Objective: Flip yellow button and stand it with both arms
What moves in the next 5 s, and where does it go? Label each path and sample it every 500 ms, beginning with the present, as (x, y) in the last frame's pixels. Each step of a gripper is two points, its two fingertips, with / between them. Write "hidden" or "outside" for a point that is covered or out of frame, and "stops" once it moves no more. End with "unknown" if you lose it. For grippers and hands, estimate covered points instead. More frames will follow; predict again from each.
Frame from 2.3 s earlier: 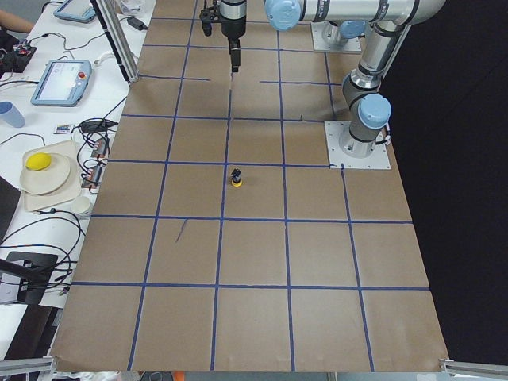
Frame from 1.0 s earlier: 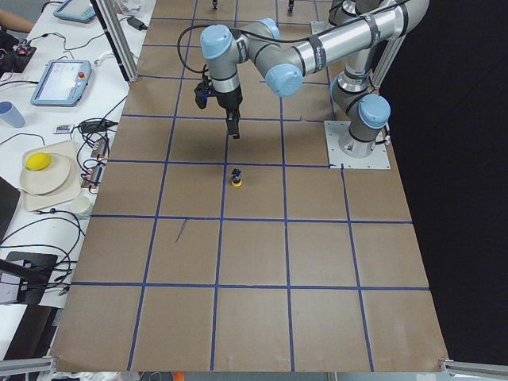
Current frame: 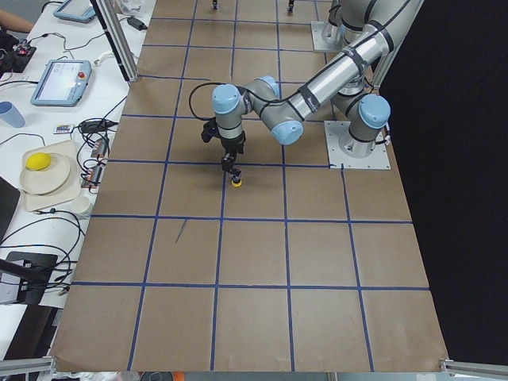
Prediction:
robot's left gripper: (232, 173)/(241, 155) (231, 181)/(242, 163) (233, 184)/(244, 167) (234, 185)/(243, 169) (234, 186)/(241, 168) (233, 185)/(239, 167) (234, 179)/(237, 171) (230, 171)/(233, 163) (223, 141)/(225, 132) (219, 82)/(220, 71) (217, 25)/(215, 13)

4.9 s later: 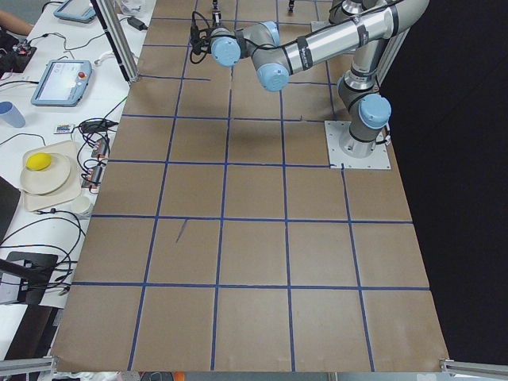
robot's left gripper: (217, 33)/(215, 22) outside outside outside stops

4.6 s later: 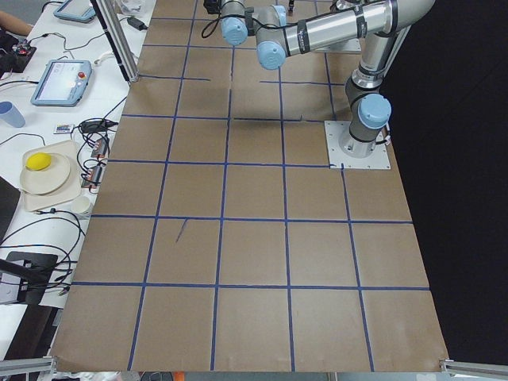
robot's left gripper: outside outside outside (227, 6)/outside (223, 38)/(217, 13) (220, 78)/(214, 57) (227, 84)/(223, 66) (235, 76)/(235, 59) (229, 70)/(231, 53) stops
robot's right gripper: outside outside outside outside outside outside outside outside outside (253, 3)/outside outside

